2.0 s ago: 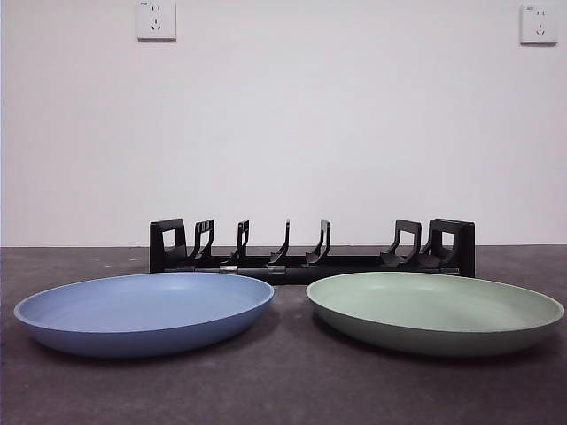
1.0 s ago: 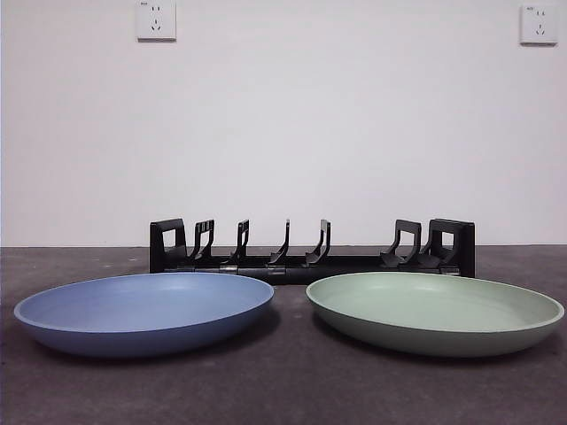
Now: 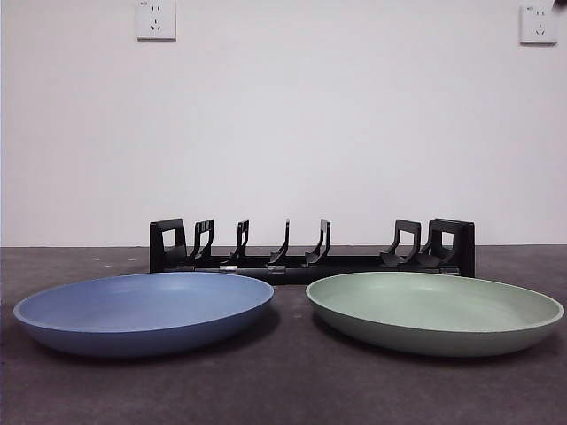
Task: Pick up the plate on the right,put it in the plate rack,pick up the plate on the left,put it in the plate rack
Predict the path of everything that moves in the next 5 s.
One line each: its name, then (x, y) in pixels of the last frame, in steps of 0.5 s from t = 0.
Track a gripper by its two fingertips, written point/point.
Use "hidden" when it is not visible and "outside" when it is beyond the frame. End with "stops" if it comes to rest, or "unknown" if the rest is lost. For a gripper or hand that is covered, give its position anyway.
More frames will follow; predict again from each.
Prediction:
green plate: (435, 313) (435, 313) (435, 313) (435, 313) (435, 313) (440, 291) (433, 167) (409, 70) (387, 48) (383, 46) (379, 52)
left gripper: outside outside (95, 4)/(92, 0) (99, 18)/(102, 11) (99, 20)/(103, 13) (112, 28)/(116, 21) outside (226, 68)/(232, 61) (252, 83)/(247, 63) (263, 73)/(273, 35) (268, 69)/(274, 51)
right gripper: outside (489, 231)/(565, 257) (486, 276)/(563, 301) (508, 290)/(544, 299) (516, 313)/(533, 312) (522, 274)/(536, 276) (516, 150)/(529, 153) (499, 56)/(511, 62) (479, 36)/(493, 44) (474, 34)/(488, 42) (469, 28)/(483, 43)

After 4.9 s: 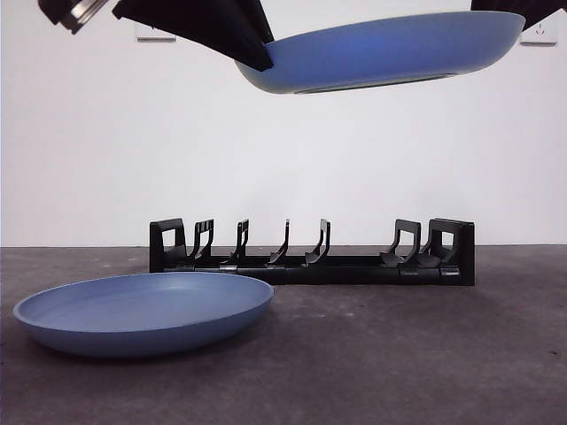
green plate: (379, 51) (374, 53) (324, 54) (300, 45) (248, 39) (243, 134) (227, 184) (223, 194) (228, 200) stops
left gripper: (268, 68)/(275, 50) (263, 73)/(269, 54) (260, 77)/(263, 61) (286, 56)/(289, 46) outside (246, 109)/(245, 104) (232, 146)/(232, 142) (226, 166)/(226, 162) (224, 178)/(233, 174) (204, 137)/(220, 130) (169, 63)/(187, 50)
right gripper: (470, 28)/(484, 42) (462, 26)/(474, 46) (427, 19)/(446, 60) outside outside (442, 55)/(483, 97) (436, 63)/(477, 99) (432, 62)/(473, 98) (431, 61)/(472, 97) (423, 56)/(463, 92) (368, 91)/(408, 124)

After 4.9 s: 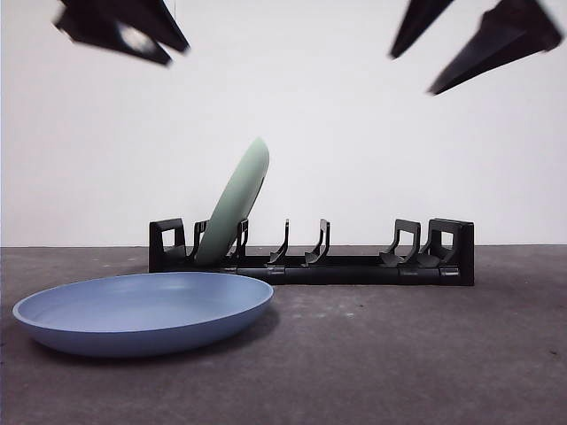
blue plate: (144, 313) (144, 313) (144, 313) (143, 311) (174, 212) (254, 58) (271, 33) (266, 50) (306, 65) (336, 96) (322, 160)
left gripper: (169, 63)/(187, 50) outside outside outside outside (183, 46)/(193, 9) (203, 44)/(208, 23) (212, 43)/(215, 30) (292, 39)/(293, 30) (355, 58)/(354, 54) (342, 131)/(341, 128)
right gripper: (392, 56)/(431, 92) (307, 178)/(351, 205) (241, 280)/(283, 298) (254, 304)/(271, 308) (288, 213)/(300, 213) (355, 66)/(366, 74) (360, 44)/(376, 72) (369, 32)/(397, 69) outside outside outside

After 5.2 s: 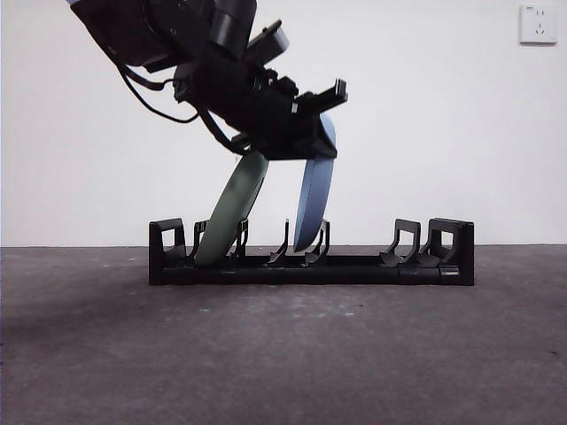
blue plate: (315, 182) (312, 200) (318, 203) stops
left gripper: (336, 155)/(335, 151) (334, 178)/(334, 175) (324, 170)/(345, 164) (296, 93)/(309, 86) (242, 7)/(242, 0) outside outside outside outside outside outside

